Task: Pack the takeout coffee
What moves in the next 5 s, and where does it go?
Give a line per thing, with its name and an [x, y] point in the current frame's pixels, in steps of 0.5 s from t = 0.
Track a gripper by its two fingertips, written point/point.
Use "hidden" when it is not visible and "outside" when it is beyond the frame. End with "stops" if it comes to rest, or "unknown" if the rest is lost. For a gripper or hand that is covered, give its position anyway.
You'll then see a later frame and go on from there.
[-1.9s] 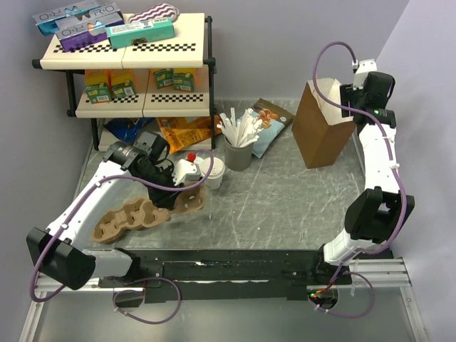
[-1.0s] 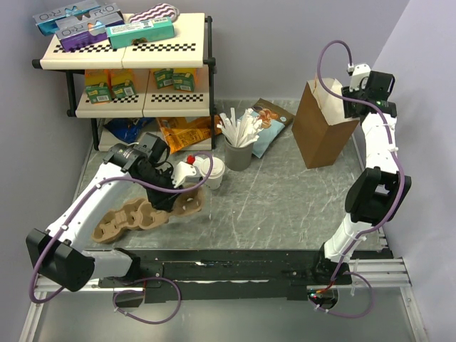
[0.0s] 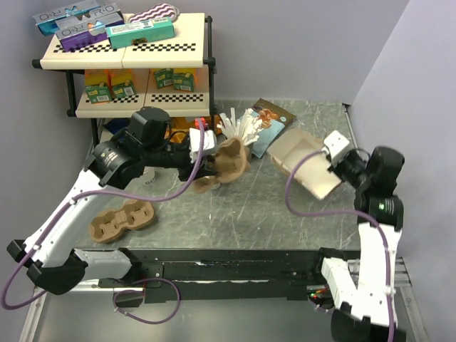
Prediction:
brown paper bag: [304, 163] [299, 186] [299, 190] [296, 191] [297, 191] [298, 188] [298, 184] [298, 182] [297, 183] [294, 181] [295, 185]
cardboard cup carrier: [222, 165] [253, 169] [270, 185] [279, 189] [293, 193] [293, 188] [287, 181] [284, 169] [293, 171] [297, 184] [298, 187]
robot's left gripper: [215, 162]/[216, 172] [245, 165]/[246, 177] [262, 177]/[262, 189] [275, 183]/[274, 194] [290, 187]/[287, 198] [290, 178]/[288, 189] [276, 174]/[275, 185] [278, 161]/[279, 172] [285, 169]/[285, 179] [292, 181]/[289, 190] [296, 179]/[293, 188]
robot's right gripper: [333, 153]/[333, 153] [319, 171]/[319, 171] [316, 176]/[316, 176] [314, 176]/[314, 176] [315, 174]/[315, 174] [315, 173]/[315, 173] [317, 170]/[317, 170] [317, 169]/[317, 169] [315, 168]/[315, 168] [316, 165]/[316, 165] [316, 172]/[316, 172]

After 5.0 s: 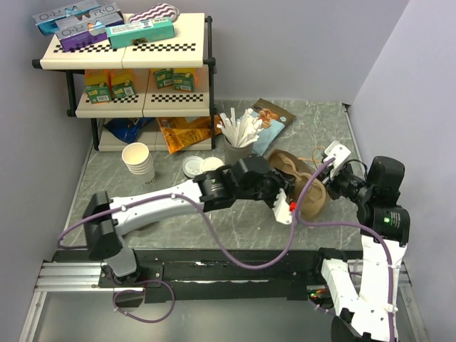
brown paper bag: [295, 185] [293, 185] [290, 184] [287, 183] [285, 186] [283, 190] [284, 191] [284, 194] [286, 196] [286, 195] [284, 190]
robot's left gripper: [294, 180]/[291, 188] [291, 184]/[286, 192] [294, 180]/[290, 187] [292, 180]/[288, 187] [288, 185]/[284, 192] [286, 189]/[283, 196] [287, 187]/[284, 194] [288, 187]/[285, 194] [290, 188]/[287, 194] [293, 188]/[290, 194] [293, 185]/[290, 192]
robot's right gripper: [315, 172]/[315, 172] [316, 172]/[316, 172] [309, 180]/[309, 180] [308, 181]/[308, 181] [306, 192]/[306, 192] [306, 203]/[306, 203] [306, 202]/[306, 202] [303, 201]/[303, 201] [304, 198]/[304, 198] [305, 194]/[305, 194] [301, 192]/[308, 184]

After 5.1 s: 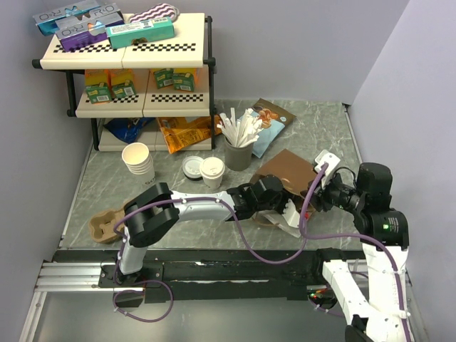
brown paper bag: [284, 190] [294, 176] [298, 169] [294, 165] [287, 166] [279, 174] [275, 183] [282, 182] [282, 180] [285, 174] [288, 169]
cardboard cup carrier: hidden hidden hidden [275, 189] [265, 189] [256, 203] [236, 224] [213, 233] [207, 233] [212, 229] [212, 229]
robot's left gripper: [293, 186]/[290, 192] [291, 188]/[288, 194] [291, 183]/[289, 189] [280, 187]/[278, 193] [268, 186]/[267, 192] [257, 199]/[256, 206] [235, 217]/[234, 225] [209, 228]/[208, 236] [206, 228]/[205, 236] [211, 227]/[211, 232] [214, 228]/[213, 234]
robot's right gripper: [300, 191]/[308, 183] [292, 198]/[304, 179] [296, 193]/[308, 176] [296, 198]/[307, 181] [288, 200]/[298, 182] [278, 199]/[291, 181] [272, 201]/[284, 182] [262, 215]/[269, 190] [269, 210]/[275, 188] [276, 197]/[280, 185] [284, 188]/[286, 183]

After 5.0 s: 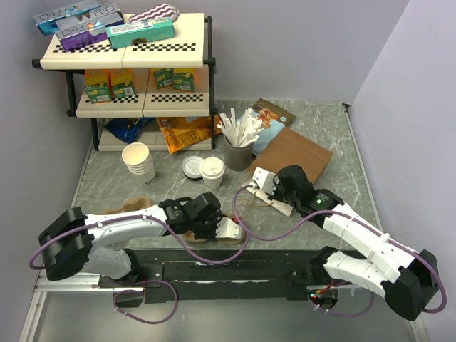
brown paper bag: [289, 169] [286, 171] [281, 176] [275, 181] [274, 182] [275, 182] [276, 182] [276, 182] [275, 182] [273, 187] [275, 193]
cardboard cup carrier: [212, 229] [216, 227] [217, 228] [218, 228] [216, 231] [217, 231] [216, 231] [217, 230] [219, 222] [257, 198] [269, 202]
robot's left gripper: [214, 228]/[213, 234] [217, 230]/[217, 230] [218, 224]/[217, 235] [220, 229]/[220, 229] [214, 224]/[211, 238] [218, 221]/[213, 235] [218, 224]/[214, 234] [218, 224]/[216, 231] [219, 220]/[216, 228] [250, 189]/[248, 200] [249, 196]/[246, 207]
robot's right gripper: [284, 188]/[286, 184] [288, 183]/[288, 183] [289, 183]/[289, 183] [288, 183]/[288, 183] [289, 182]/[289, 182] [291, 181]/[291, 181] [292, 180]/[292, 180] [291, 179]/[291, 179] [291, 178]/[291, 178] [290, 174]/[290, 174] [295, 180]/[295, 180]

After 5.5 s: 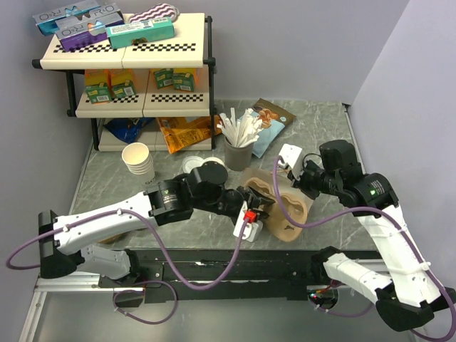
brown paper bag: [276, 199] [278, 196] [277, 197] [276, 197] [276, 196] [278, 197] [278, 199] [278, 198] [276, 200] [276, 208] [277, 209]
cardboard cup carrier: [276, 209] [275, 187] [277, 194] [279, 199] [282, 199] [282, 198] [283, 199] [281, 200] [279, 197] hidden hidden
robot's left gripper: [273, 204]/[270, 214] [271, 177]/[270, 189] [277, 195]/[274, 205] [281, 194]/[278, 204] [282, 193]/[279, 203] [272, 198]/[268, 206] [278, 195]/[274, 202] [278, 193]/[274, 200] [276, 188]/[272, 195] [278, 192]/[275, 199] [280, 193]/[277, 201]
robot's right gripper: [294, 182]/[294, 182] [295, 183]/[295, 183] [295, 183]/[295, 183] [296, 185]/[296, 185] [299, 185]/[299, 185] [296, 187]/[296, 187] [296, 190]/[296, 190] [294, 193]/[294, 193] [292, 199]/[292, 199] [291, 204]/[291, 204] [294, 206]/[294, 206]

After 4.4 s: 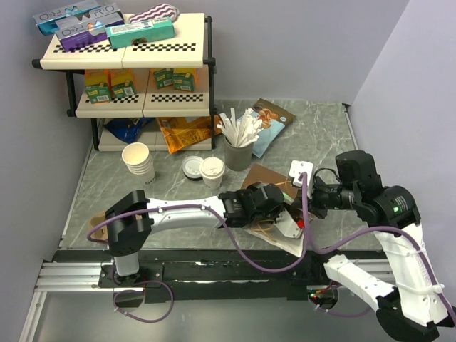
brown paper bag: [276, 208] [277, 209] [278, 209] [278, 206] [280, 203] [278, 201] [279, 201] [280, 207] [278, 203] [276, 199] [278, 198]
robot's left gripper: [278, 192]/[275, 200] [280, 193]/[277, 200] [283, 191]/[280, 198] [283, 185]/[281, 192] [279, 187]/[277, 194] [280, 182]/[277, 189] [278, 181]/[274, 187] [279, 192]/[275, 199] [278, 188]/[275, 194] [279, 183]/[276, 189] [280, 177]/[276, 185]
robot's right gripper: [292, 203]/[292, 203] [293, 206]/[293, 206] [293, 206]/[293, 206] [290, 206]/[290, 206] [298, 195]/[298, 195] [297, 195]/[297, 195] [299, 196]/[299, 196] [300, 197]/[300, 197] [294, 193]/[294, 193] stops

